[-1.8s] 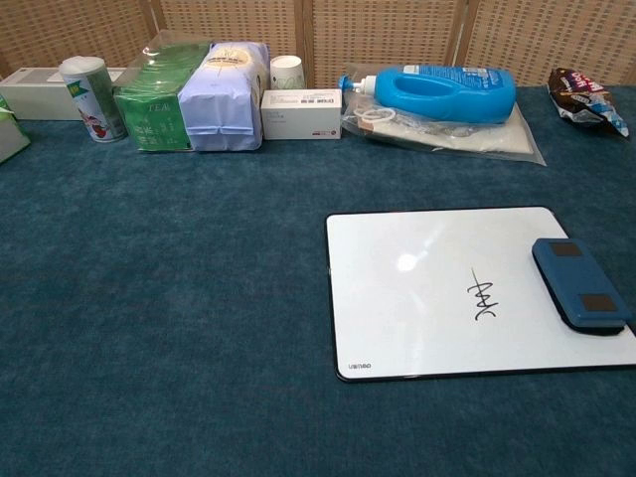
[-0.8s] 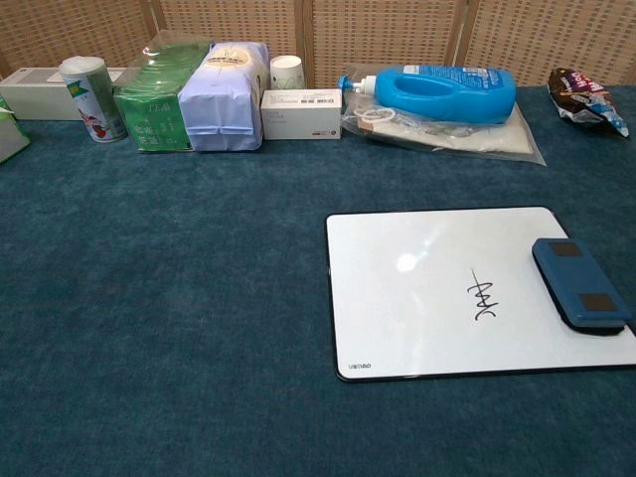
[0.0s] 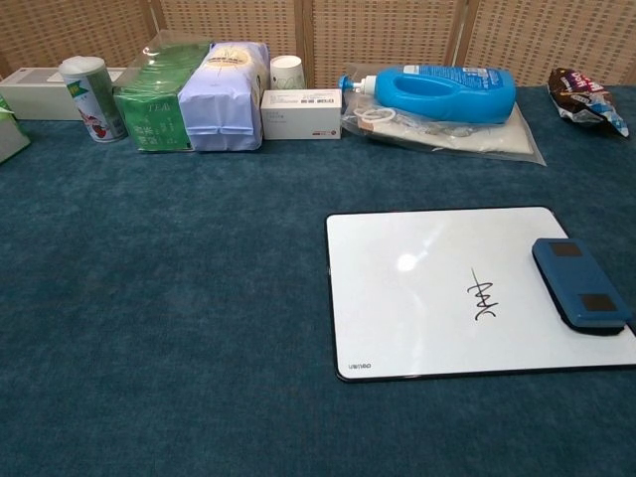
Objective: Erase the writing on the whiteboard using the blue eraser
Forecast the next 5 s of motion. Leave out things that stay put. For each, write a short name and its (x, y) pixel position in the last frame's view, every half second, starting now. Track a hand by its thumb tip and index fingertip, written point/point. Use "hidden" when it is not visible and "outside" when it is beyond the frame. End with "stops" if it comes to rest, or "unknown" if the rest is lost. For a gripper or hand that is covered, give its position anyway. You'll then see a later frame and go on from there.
blue eraser: (581, 285) (581, 285) (581, 285) (581, 285) (576, 282) (559, 273) (549, 266) (553, 267) stops
silver five-fingered robot hand: outside outside (634, 304)/(614, 237) (634, 307)/(600, 241) (621, 306)/(578, 243) (582, 294)/(537, 236) (571, 290)/(521, 230) (590, 296)/(537, 240) (589, 290)/(543, 241) (585, 285)/(540, 241) (588, 287)/(547, 243)

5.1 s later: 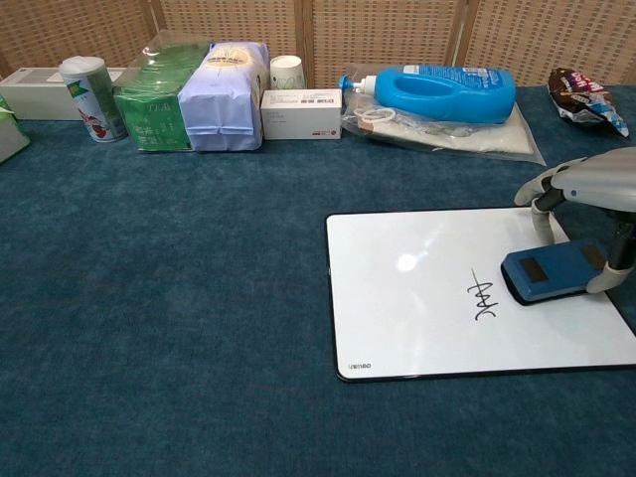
blue eraser: (556, 270) (533, 269) (487, 276) (465, 293) (493, 290) (503, 287) (487, 282) (488, 283) (490, 284) (480, 279) (461, 281)
silver five-fingered robot hand: (589, 288)/(549, 243) (564, 288)/(525, 241) (518, 297)/(481, 247) (493, 315)/(458, 266) (520, 311)/(484, 262) (531, 308)/(494, 259) (517, 300)/(471, 252) (524, 298)/(475, 246) (523, 301)/(483, 255) (512, 298)/(478, 251) (491, 301)/(460, 254)

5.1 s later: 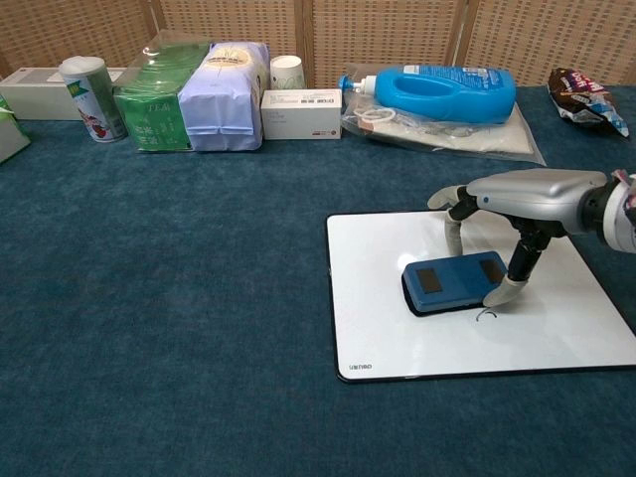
blue eraser: (457, 282) (505, 279) (488, 291) (467, 304) (515, 290) (523, 276) (504, 285) (537, 259) (503, 266) (510, 269) (554, 254)
black-framed whiteboard: (469, 293) (470, 293) (470, 293) (476, 293) (498, 291) (498, 291) (500, 291) (505, 291) (506, 291) (519, 290) (526, 290)
silver five-fingered robot hand: (486, 302)/(456, 255) (536, 299)/(506, 251) (521, 311)/(489, 261) (499, 325)/(466, 274) (547, 312)/(513, 261) (556, 297)/(522, 247) (537, 305)/(503, 256) (569, 279)/(537, 231) (534, 285)/(503, 238) (540, 291)/(512, 242) (583, 275)/(555, 228)

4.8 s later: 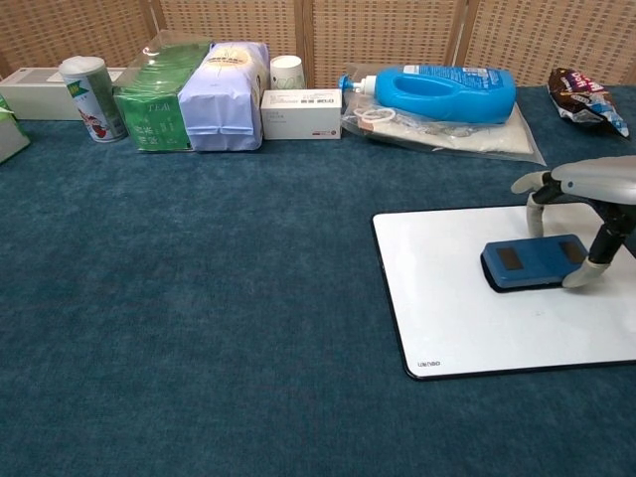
blue eraser: (536, 262) (581, 241) (567, 271) (541, 289) (507, 279) (509, 252) (526, 255) (533, 270) (535, 273) (526, 261) (539, 263)
silver five-fingered robot hand: (565, 283)/(537, 236) (610, 262)/(581, 215) (599, 293)/(566, 244) (571, 314)/(537, 262) (536, 306)/(502, 252) (537, 278)/(505, 225) (554, 282)/(522, 228) (564, 292)/(527, 241) (570, 293)/(535, 245) (559, 280)/(533, 233) (571, 284)/(547, 237)

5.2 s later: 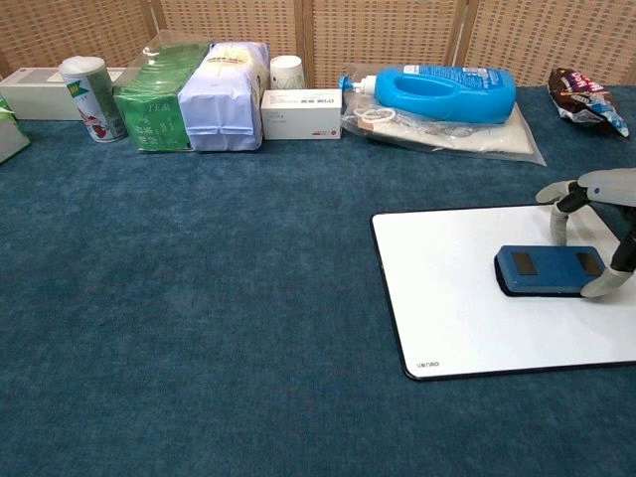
blue eraser: (552, 270) (561, 301) (552, 295) (549, 265) (557, 279) (556, 298) (541, 267) (550, 214) (561, 206) (552, 204) (528, 251)
silver five-fingered robot hand: (584, 292)/(559, 244) (598, 323)/(566, 271) (588, 317)/(556, 266) (583, 285)/(555, 238) (592, 301)/(562, 252) (593, 322)/(558, 268) (578, 291)/(541, 235) (582, 240)/(555, 184) (590, 231)/(567, 177) (580, 228)/(560, 176) (558, 274)/(534, 225)

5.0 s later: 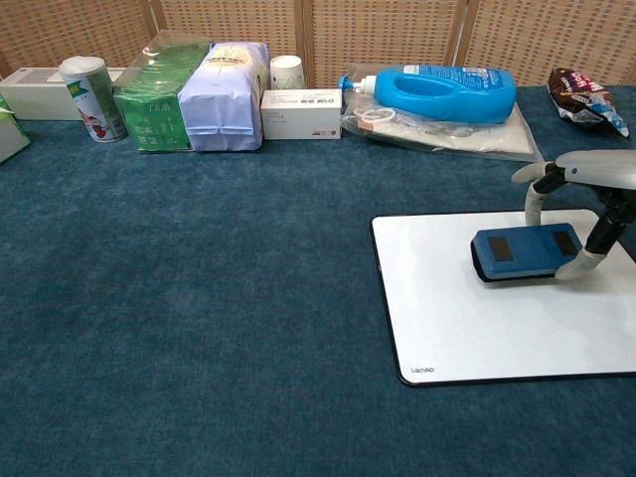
blue eraser: (528, 251) (525, 262) (522, 268) (501, 260) (475, 267) (492, 267) (517, 261) (554, 243) (519, 254) (548, 267) (583, 267)
black-framed whiteboard: (525, 297) (525, 297) (525, 297) (525, 297) (525, 297) (527, 297) (535, 296) (535, 296) (537, 297) stops
silver five-fingered robot hand: (558, 274)/(534, 225) (560, 280)/(526, 234) (551, 285)/(526, 241) (527, 277)/(507, 232) (502, 284)/(482, 240) (517, 285)/(499, 240) (543, 279)/(524, 235) (579, 262)/(560, 218) (545, 272)/(526, 229) (574, 286)/(555, 241) (610, 286)/(591, 241)

